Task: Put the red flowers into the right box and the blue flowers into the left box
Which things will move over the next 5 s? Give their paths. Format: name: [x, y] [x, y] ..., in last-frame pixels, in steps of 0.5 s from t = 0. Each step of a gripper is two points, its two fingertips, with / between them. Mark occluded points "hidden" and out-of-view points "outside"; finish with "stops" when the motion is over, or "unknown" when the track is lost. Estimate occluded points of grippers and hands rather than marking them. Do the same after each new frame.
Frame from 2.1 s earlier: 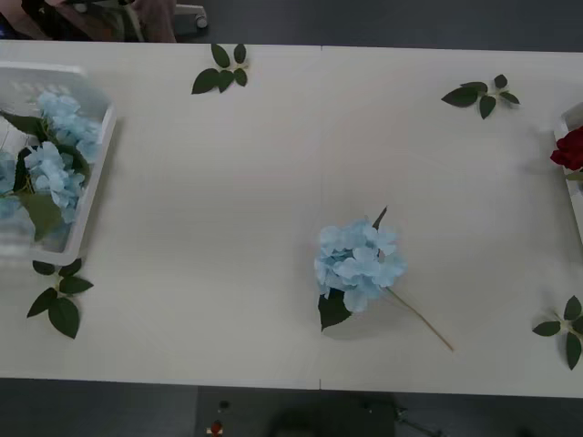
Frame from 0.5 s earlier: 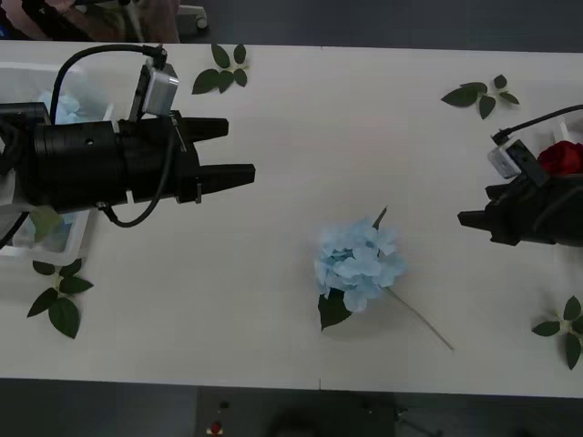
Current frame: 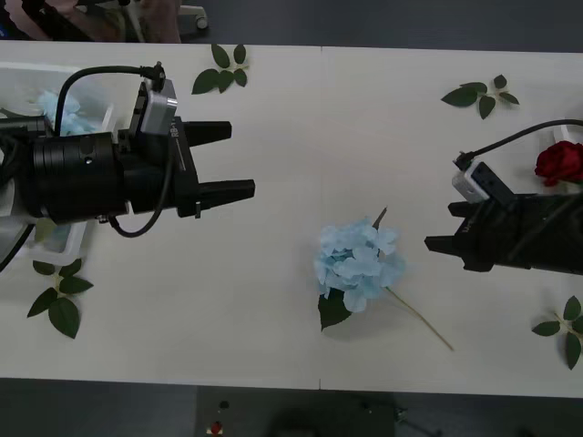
blue hydrangea flower: [362, 270] [362, 270] [362, 270] [362, 270] [359, 273] [362, 257] [337, 139] [309, 49] [316, 20] [312, 26] [309, 29]
robot's left gripper: [251, 183]/[231, 132] [250, 181]/[230, 129] [250, 181]/[230, 129] [250, 181]/[230, 129] [250, 181]/[230, 129] [250, 181]/[230, 129] [250, 181]/[230, 129] [250, 181]/[230, 129] [261, 194]/[239, 157] [336, 171]/[310, 147] [354, 161]/[344, 155]
robot's right gripper: [428, 240]/[448, 211] [442, 287]/[460, 256] [417, 308]/[433, 278] [375, 304]/[391, 276] [365, 286]/[369, 278] [368, 264]/[369, 263] [335, 164]/[336, 164] [303, 79]/[303, 79] [308, 45]/[308, 45] [305, 51]/[305, 51] [304, 55]/[304, 55]

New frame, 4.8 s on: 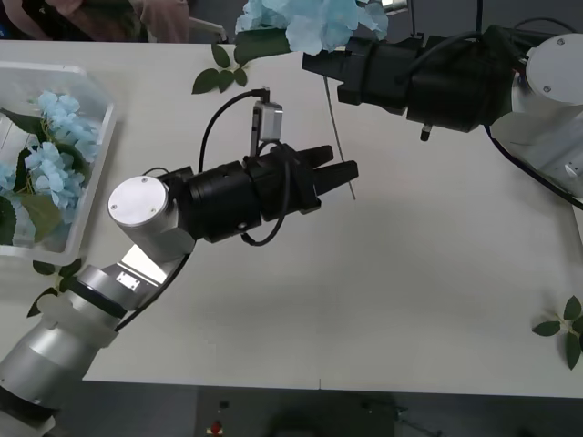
blue hydrangea flower: [309, 29] [309, 28] [264, 33] [116, 53] [72, 85] [60, 119] [123, 165] [166, 187] stops
robot's left gripper: [355, 166]/[336, 153] [352, 152]/[352, 152] [333, 148]/[332, 148] [111, 168]/[111, 168] outside [5, 215]/[4, 215] [12, 212]/[2, 212] [54, 175]/[46, 170] [117, 164]/[102, 153] [164, 195]/[149, 182] [163, 204]/[138, 182]
robot's right gripper: [303, 55]/[304, 55] [304, 55]/[304, 55] [295, 60]/[311, 56] [301, 67]/[321, 61] [334, 170]/[344, 142] [348, 201]/[349, 166] [334, 214]/[333, 175] [336, 214]/[335, 176] [336, 214]/[335, 176] [337, 215]/[337, 176] [338, 221]/[337, 171]

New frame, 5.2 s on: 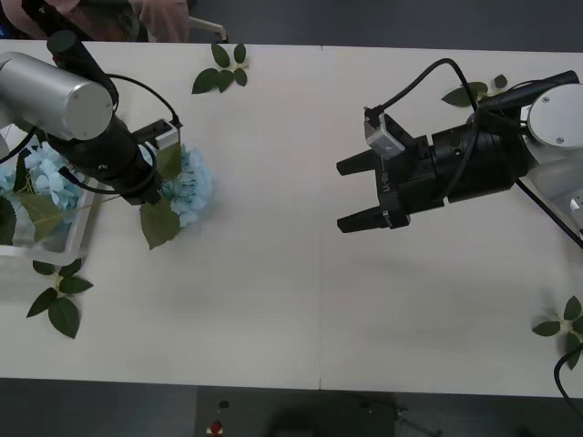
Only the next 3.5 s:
blue hydrangea flower: [164, 188] [155, 178] hidden hidden [15, 108] stops
robot's left gripper: [155, 198]/[141, 185] [146, 187]/[146, 187] outside outside outside [6, 105]/outside [228, 114]/[205, 86] [265, 200]/[241, 165]

